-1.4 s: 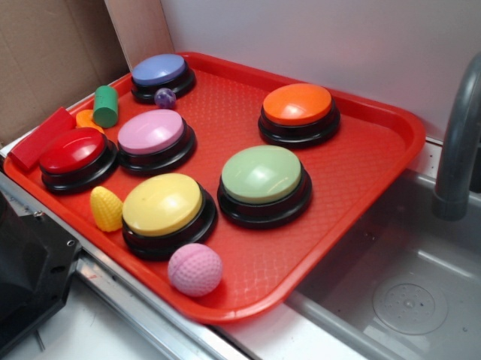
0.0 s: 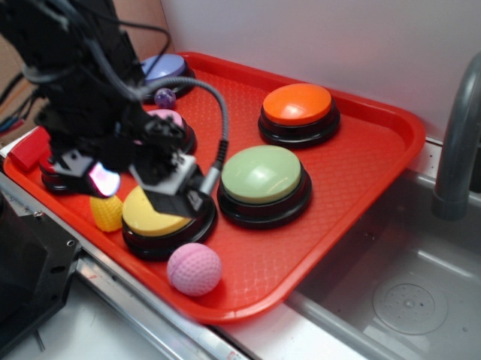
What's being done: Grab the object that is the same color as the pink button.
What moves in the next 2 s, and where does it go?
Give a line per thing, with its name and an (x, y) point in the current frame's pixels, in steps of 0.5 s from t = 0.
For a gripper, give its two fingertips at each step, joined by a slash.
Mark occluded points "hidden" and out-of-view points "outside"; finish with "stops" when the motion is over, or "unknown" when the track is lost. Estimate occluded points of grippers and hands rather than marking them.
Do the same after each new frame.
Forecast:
pink dimpled ball: (195, 269) (197, 270) (198, 245) (200, 180) (201, 115)
robot's right gripper: (113, 199)/(180, 215) (172, 272)/(238, 287) (191, 291)/(240, 301) (205, 271)/(242, 281) (201, 135)/(235, 142)

